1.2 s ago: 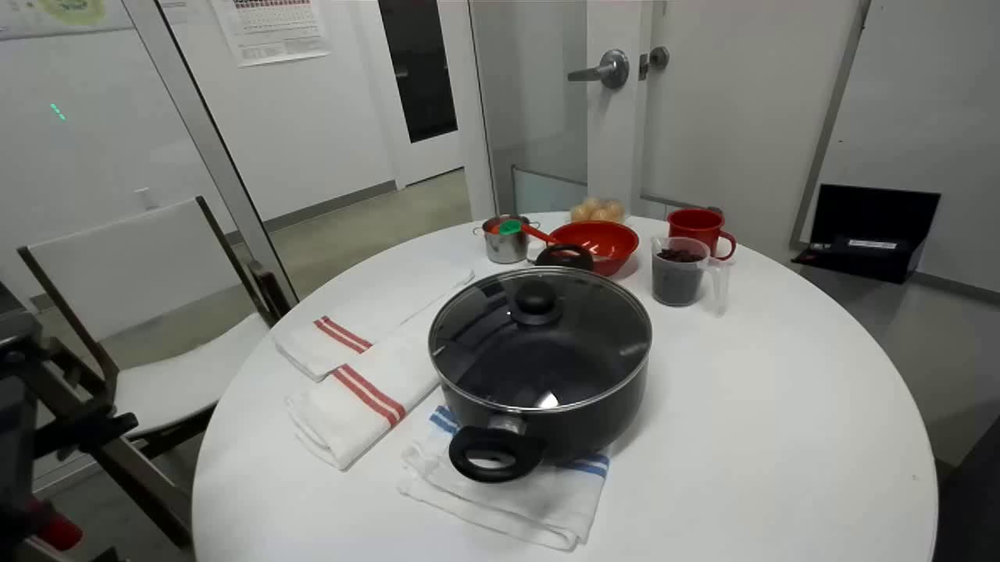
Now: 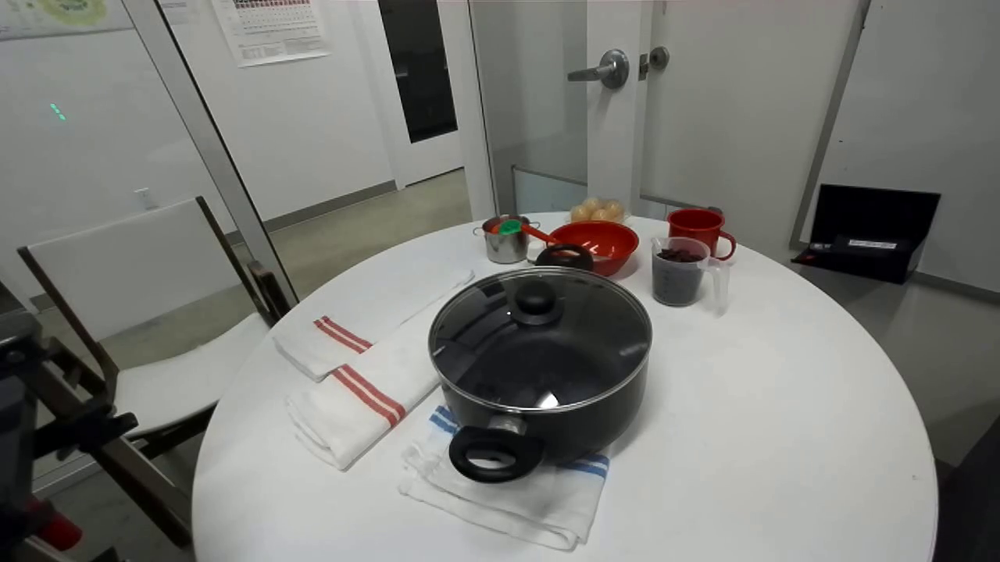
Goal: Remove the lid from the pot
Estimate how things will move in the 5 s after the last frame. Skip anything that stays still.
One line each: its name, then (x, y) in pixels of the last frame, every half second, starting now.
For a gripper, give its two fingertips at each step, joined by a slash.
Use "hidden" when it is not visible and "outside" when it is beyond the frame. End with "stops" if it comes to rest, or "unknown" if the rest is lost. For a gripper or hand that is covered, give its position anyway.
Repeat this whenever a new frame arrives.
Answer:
gripper: outside outside (324, 30)/(310, 50) (421, 149)/(391, 143) (488, 212)/(449, 192) (522, 266)/(481, 239) (540, 298)/(498, 268) (544, 312)/(502, 281) (550, 313)/(508, 282) (543, 315)/(511, 290) (537, 315)/(515, 297)

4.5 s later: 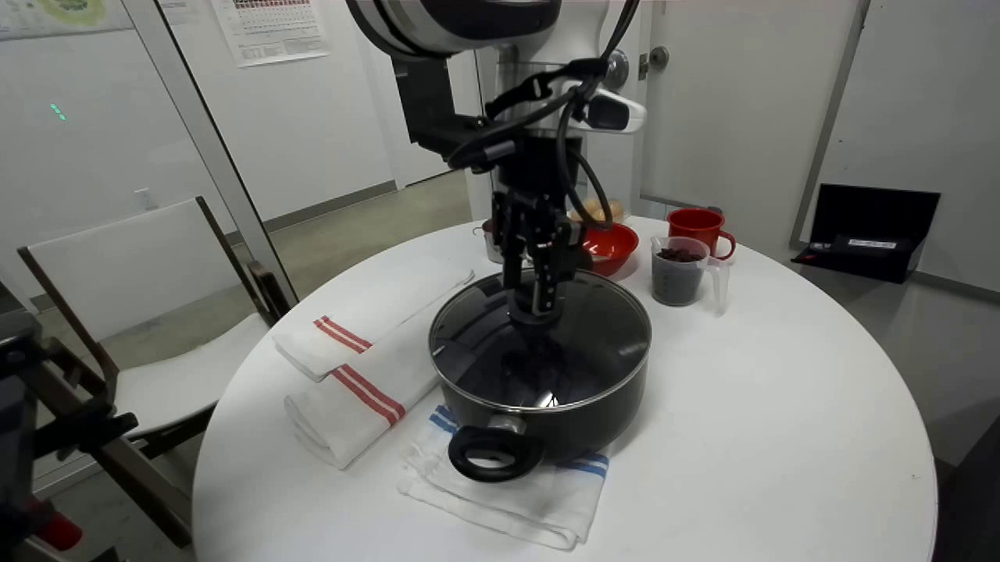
glass lid with black knob: (539, 336) (539, 336) (536, 329) (506, 305) (455, 269) (408, 242) (388, 245) (393, 267) (404, 292) (417, 311) (419, 318)
gripper: (542, 315)/(512, 291) (537, 315)/(516, 297) (537, 312)/(516, 294) (514, 279)/(492, 264) (456, 244)/(434, 232) (407, 213)/(385, 207) (394, 219)/(372, 215) (397, 245)/(376, 242) (410, 272)/(390, 268) (420, 296)/(402, 291) (422, 294)/(398, 287)

